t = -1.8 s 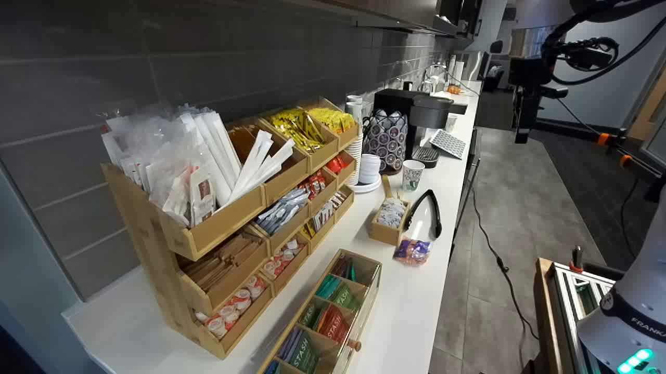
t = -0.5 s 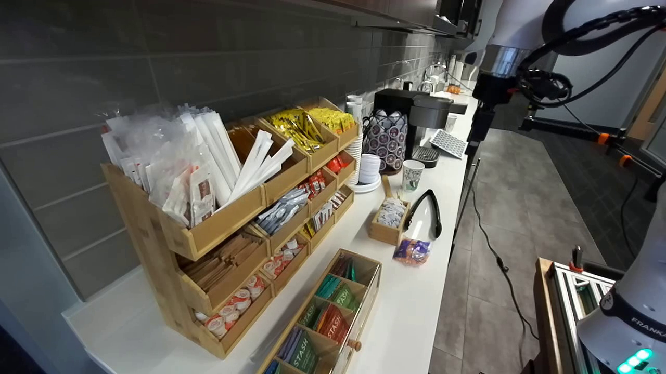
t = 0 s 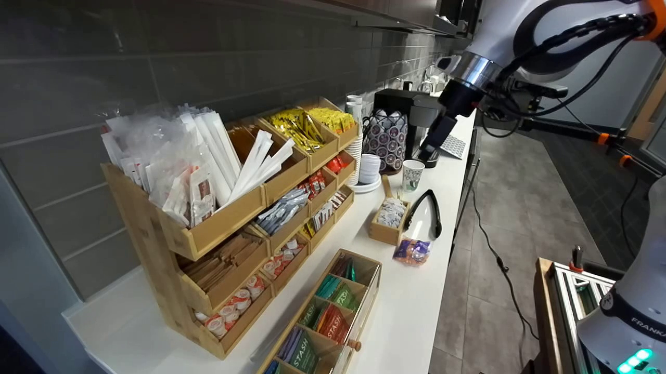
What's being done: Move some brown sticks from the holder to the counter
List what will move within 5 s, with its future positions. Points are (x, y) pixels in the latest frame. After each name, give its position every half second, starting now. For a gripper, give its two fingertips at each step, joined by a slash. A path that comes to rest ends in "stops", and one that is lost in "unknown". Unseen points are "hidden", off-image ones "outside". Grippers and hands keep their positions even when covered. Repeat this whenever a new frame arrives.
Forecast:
gripper: (423, 151)/(422, 160) (396, 165)/(397, 175) (392, 157)/(392, 167) (368, 148)/(369, 162) (344, 140)/(345, 155) (326, 137)/(325, 150) (311, 135)/(309, 148) (301, 131)/(297, 142) (290, 134)/(286, 141) (283, 142)/(281, 146) (279, 150)/(276, 156)

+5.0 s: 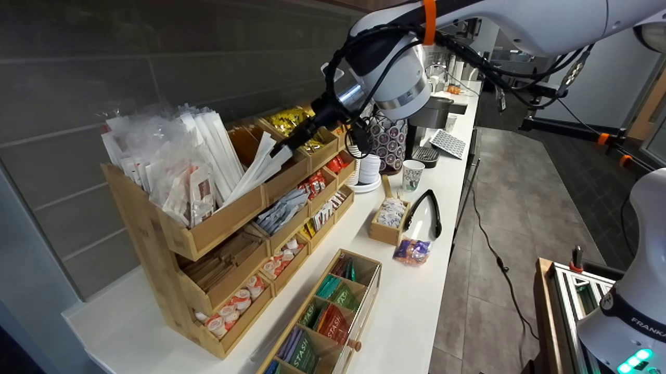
brown sticks: (256, 152) (256, 152) (257, 152) (259, 149) (260, 146) (262, 141) (270, 132) (290, 130) (326, 133) (359, 139) (377, 161)
gripper: (279, 150)/(276, 156) (274, 152)/(270, 158) (269, 152)/(266, 157) (266, 154)/(266, 155) (264, 151)/(264, 152) (264, 146)/(264, 147) (270, 129)/(269, 129) (290, 133)/(289, 133) (325, 136)/(325, 136) (356, 140)/(356, 140) (377, 162)/(376, 162)

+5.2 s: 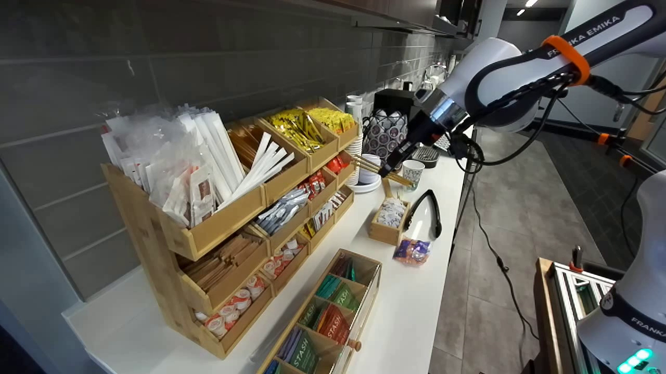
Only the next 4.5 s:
brown sticks: (383, 171) (388, 204) (392, 230) (394, 245) (393, 261) (392, 269) stops
gripper: (382, 175)/(381, 175) (387, 207)/(387, 207) (391, 233)/(391, 233) (394, 249)/(393, 249) (394, 262)/(394, 263) (393, 262)/(390, 270) (387, 250)/(383, 265) (378, 232)/(373, 245) (382, 213)/(377, 228) (386, 206)/(380, 221)

